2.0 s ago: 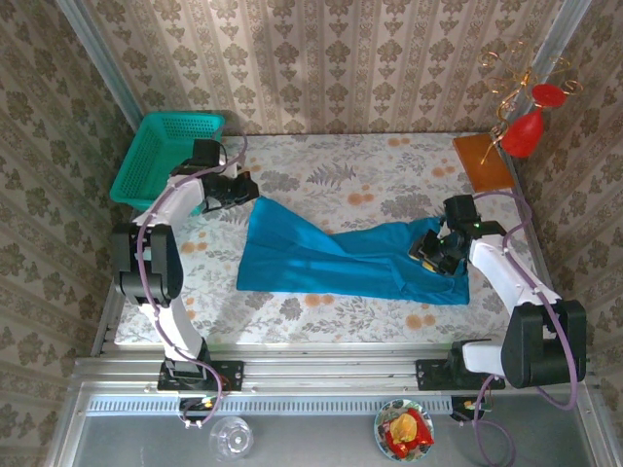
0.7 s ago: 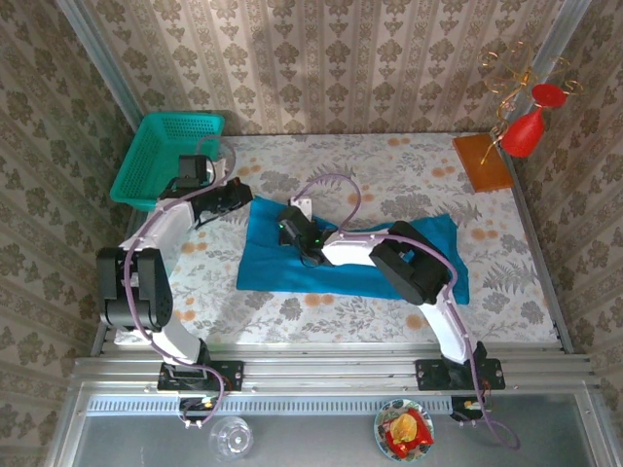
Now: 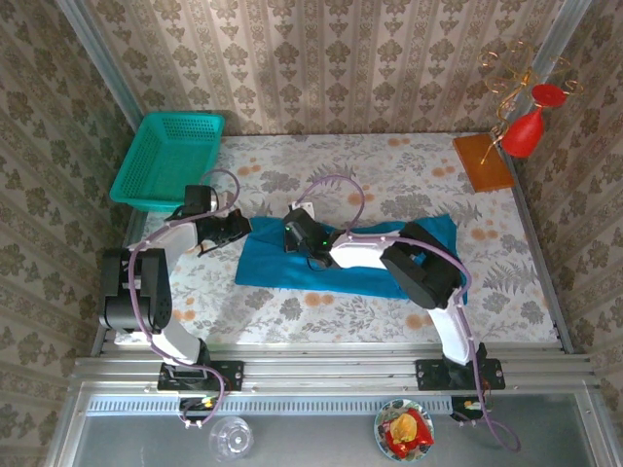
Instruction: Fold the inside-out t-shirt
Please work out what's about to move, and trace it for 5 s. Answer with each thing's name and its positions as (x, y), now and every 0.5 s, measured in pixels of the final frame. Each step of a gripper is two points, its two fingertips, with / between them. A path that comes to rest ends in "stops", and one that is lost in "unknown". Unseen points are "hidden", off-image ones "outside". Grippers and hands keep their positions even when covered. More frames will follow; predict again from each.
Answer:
teal blue t-shirt: (352, 260) (352, 260) (353, 261) (355, 262) (356, 263) (344, 248) (339, 254) (337, 254) (337, 253) (337, 253) (344, 252)
robot's left gripper: (250, 229)/(250, 228) (238, 235)/(239, 235) (241, 241)/(241, 240) (236, 240)/(243, 237) (282, 236)/(282, 236) (267, 258)/(268, 258) (246, 250)/(247, 250) (239, 231)/(241, 229) (247, 258)/(250, 257) (245, 259)/(248, 258) (239, 258)/(242, 257)
robot's right gripper: (293, 231)/(294, 231) (324, 236)/(325, 236) (375, 249)/(377, 250) (389, 247)/(398, 251) (393, 249)/(414, 261) (378, 214)/(397, 224) (376, 234)/(394, 244) (404, 234)/(426, 238) (408, 242)/(431, 241) (414, 247)/(429, 245) (418, 248)/(419, 248)

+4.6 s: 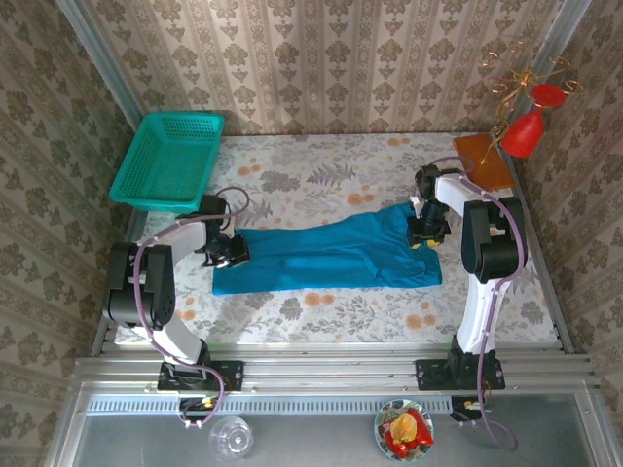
teal blue t-shirt: (337, 253) (346, 252) (351, 252) (351, 253) (349, 253) (336, 252) (328, 251) (326, 250) (326, 249) (325, 249) (318, 251)
robot's left gripper: (244, 260)/(247, 259) (239, 258)/(242, 257) (239, 258)/(240, 258) (267, 254)/(268, 254) (272, 254)/(273, 254) (272, 254)/(273, 254) (272, 254)/(273, 254) (260, 242)/(266, 241) (300, 247)/(313, 249) (280, 268)/(284, 269) (266, 260)/(275, 259)
robot's right gripper: (416, 247)/(427, 246) (419, 248)/(419, 248) (461, 241)/(462, 241) (444, 234)/(445, 234) (372, 249)/(373, 249) (320, 243)/(321, 244) (298, 240)/(300, 240) (285, 224)/(297, 227) (347, 255)/(360, 259) (366, 261)/(379, 265) (368, 261)/(381, 265)

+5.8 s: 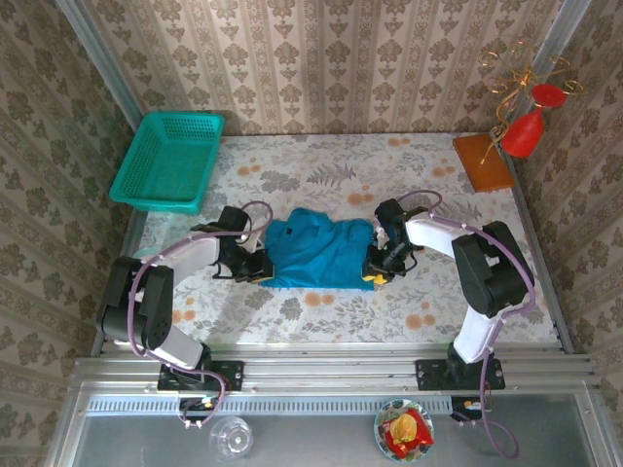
teal blue t-shirt: (317, 251) (321, 254) (325, 256) (328, 259) (327, 258) (326, 256) (325, 258) stops
robot's left gripper: (269, 277)/(272, 276) (259, 266)/(259, 265) (263, 282)/(264, 282) (271, 236)/(281, 235) (294, 215)/(307, 214) (300, 222)/(301, 222) (271, 222)/(271, 222) (261, 223)/(271, 220) (266, 262)/(276, 260) (277, 264)/(278, 264) (265, 285)/(265, 285)
robot's right gripper: (366, 279)/(372, 281) (372, 278)/(373, 278) (379, 284)/(379, 284) (380, 268)/(392, 270) (378, 248)/(392, 251) (379, 252)/(379, 252) (377, 254)/(378, 255) (376, 251)/(385, 254) (373, 271)/(385, 274) (378, 274)/(379, 275) (379, 277)/(380, 278)

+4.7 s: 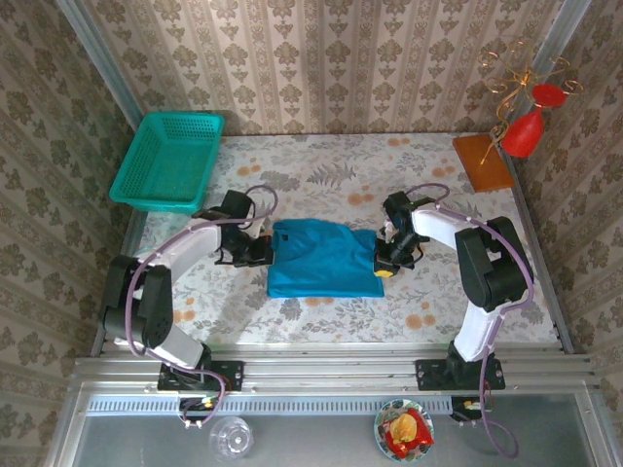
teal blue t-shirt: (323, 260) (323, 262) (323, 262) (323, 262) (323, 262) (324, 262) (324, 263) (323, 260) (312, 273) stops
robot's left gripper: (271, 262)/(272, 262) (264, 282)/(268, 281) (261, 229)/(273, 227) (272, 229)/(281, 227) (269, 224)/(269, 224) (259, 237)/(266, 236) (297, 252)/(304, 253) (288, 269)/(292, 268) (282, 236)/(288, 236) (304, 259)/(305, 259) (285, 303)/(286, 303)
robot's right gripper: (378, 274)/(379, 274) (378, 277)/(382, 278) (378, 245)/(389, 248) (369, 236)/(380, 239) (374, 233)/(375, 234) (374, 232)/(379, 234) (352, 219)/(361, 221) (360, 249)/(367, 251) (345, 306)/(352, 308) (353, 281)/(362, 283) (347, 315)/(356, 316)

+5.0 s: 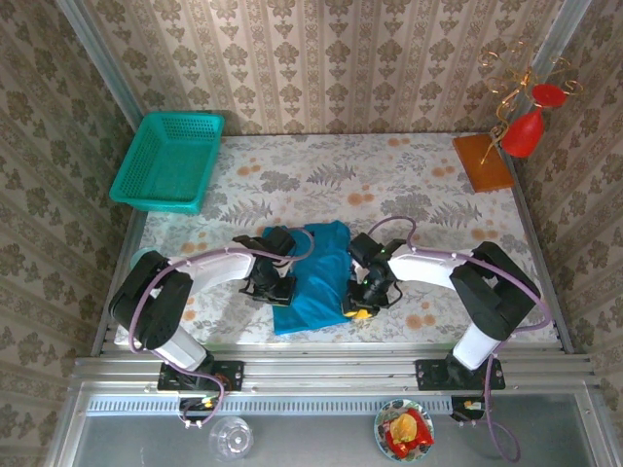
robot's left gripper: (285, 303)/(286, 303) (283, 302)/(284, 302) (280, 300)/(281, 300) (278, 289)/(280, 289) (287, 315)/(288, 315) (275, 291)/(280, 291) (256, 276)/(260, 275) stops
robot's right gripper: (347, 315)/(356, 316) (352, 313)/(353, 313) (363, 312)/(364, 312) (359, 306)/(368, 307) (351, 251)/(361, 254) (340, 237)/(352, 241) (340, 235)/(341, 235) (324, 227)/(324, 227) (328, 232)/(338, 236) (336, 231)/(350, 236) (334, 231)/(343, 234)

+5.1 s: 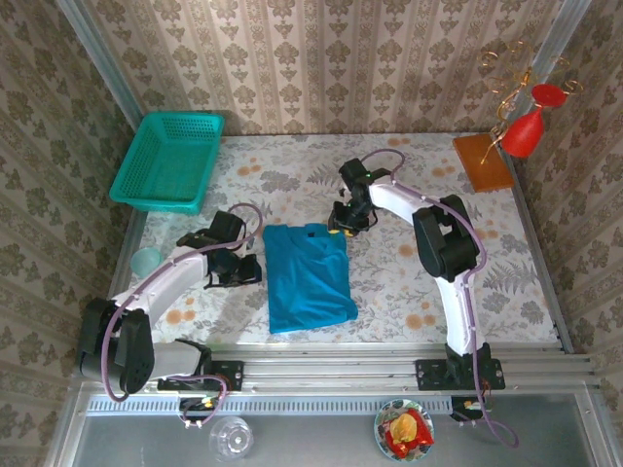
robot's right gripper: (332, 232)/(340, 235) (323, 229)/(334, 231) (330, 231)/(343, 234) (329, 230)/(339, 232) (322, 228)/(322, 228) (325, 228)/(325, 228) (323, 218)/(331, 222) (332, 222)/(347, 227) (329, 226)/(343, 232) (329, 226)/(339, 231) (330, 229)/(334, 231)

